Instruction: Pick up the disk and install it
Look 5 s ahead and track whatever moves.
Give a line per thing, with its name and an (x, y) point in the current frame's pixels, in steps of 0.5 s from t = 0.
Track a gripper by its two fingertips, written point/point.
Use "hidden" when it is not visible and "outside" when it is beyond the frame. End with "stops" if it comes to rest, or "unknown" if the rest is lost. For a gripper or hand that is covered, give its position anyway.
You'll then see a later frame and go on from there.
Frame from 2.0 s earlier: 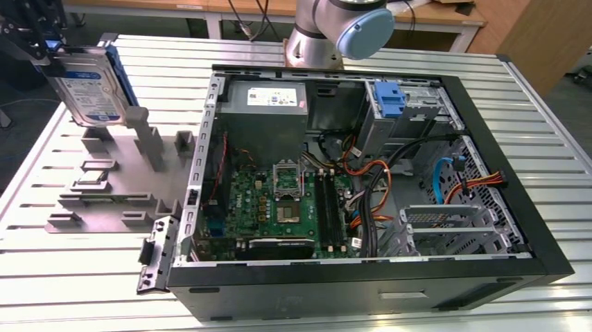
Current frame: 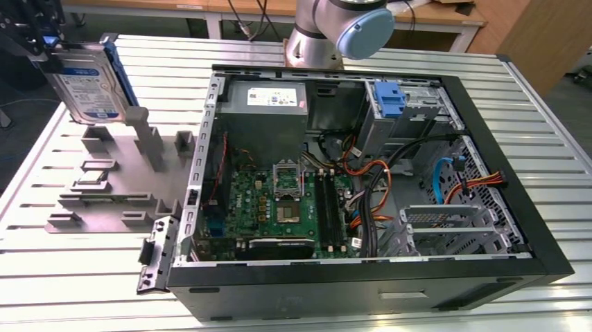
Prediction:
hard disk in blue caddy: (91, 84) (91, 83) (90, 82) (89, 81) (89, 80) (88, 79) (88, 78) (87, 77) (86, 75) stops
gripper: (64, 62)/(56, 73) (63, 61)/(55, 72) (63, 60)/(54, 71) (62, 59)/(54, 70) (61, 58)/(53, 69) (61, 56)/(52, 67) (60, 55)/(51, 66) (59, 54)/(50, 65) (58, 52)/(49, 63) stops

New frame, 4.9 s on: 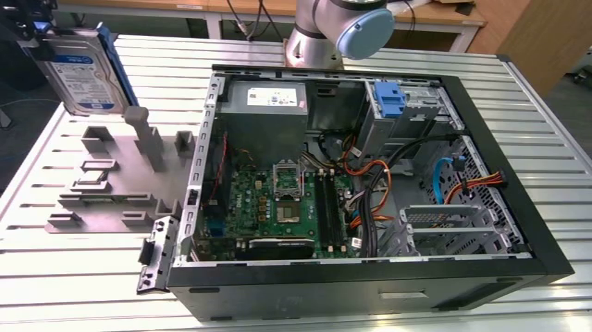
hard disk in blue caddy: (85, 73) (84, 71) (83, 70) (82, 68) (81, 67) (81, 66) (80, 65) (79, 63) (78, 62) stops
gripper: (56, 50)/(48, 60) (55, 48)/(47, 59) (55, 46)/(45, 57) (53, 45)/(44, 55) (52, 43)/(43, 54) (52, 41)/(42, 52) (51, 40)/(41, 51) (50, 38)/(40, 49) (49, 37)/(39, 48) stops

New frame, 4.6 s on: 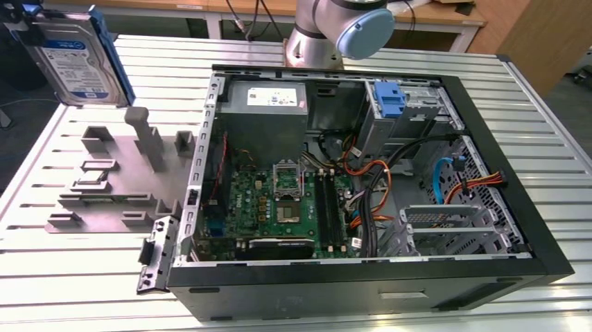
hard disk in blue caddy: (78, 60) (77, 59) (76, 57) (75, 56) (74, 55) (74, 54) (73, 52) (72, 51) stops
gripper: (48, 35)/(38, 46) (47, 33)/(37, 44) (45, 32)/(36, 42) (44, 30)/(35, 40) (43, 28)/(34, 39) (42, 27)/(32, 37) (41, 25)/(31, 35) (40, 23)/(30, 34) (39, 21)/(29, 32) stops

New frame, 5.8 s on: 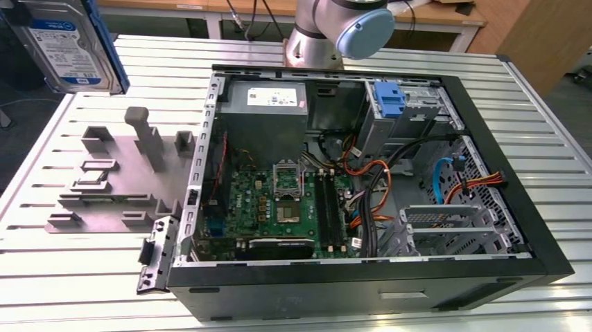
hard disk in blue caddy: (68, 45) (68, 44) (68, 43) (67, 41) (66, 39) (64, 36) (63, 34) (62, 32) (61, 32) (60, 31) (59, 28)
gripper: (36, 16)/(25, 26) (35, 14)/(24, 24) (34, 12)/(23, 22) (33, 10)/(22, 21) (31, 8)/(20, 18) (29, 4)/(18, 15) (27, 1)/(16, 12) (26, 0)/(14, 10) outside/(12, 10) outside/(11, 9) outside/(9, 6)

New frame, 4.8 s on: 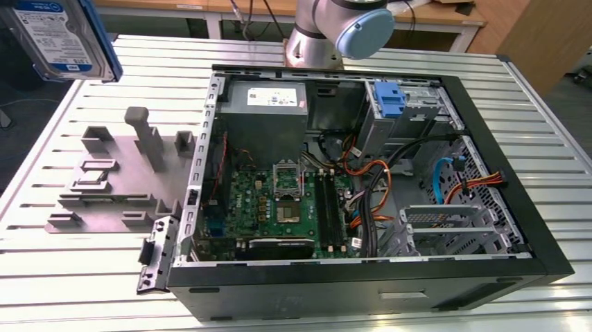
hard disk in blue caddy: (59, 30) (58, 26) (56, 22) (55, 19) (53, 15) (51, 12) stops
gripper: outside/(10, 7) outside/(7, 3) outside outside outside outside outside outside outside stops

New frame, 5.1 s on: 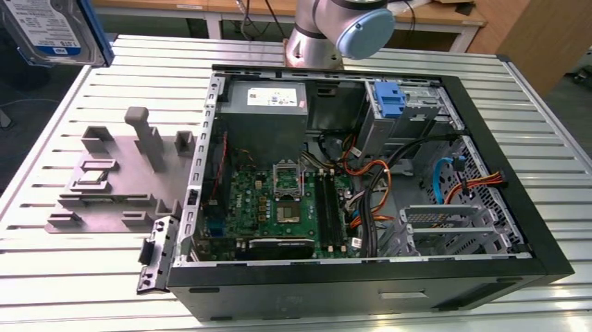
hard disk in blue caddy: (49, 12) (52, 13) (56, 13) (58, 13) (60, 14) (61, 14) (63, 15) (64, 15) (67, 16) (70, 16) (73, 16)

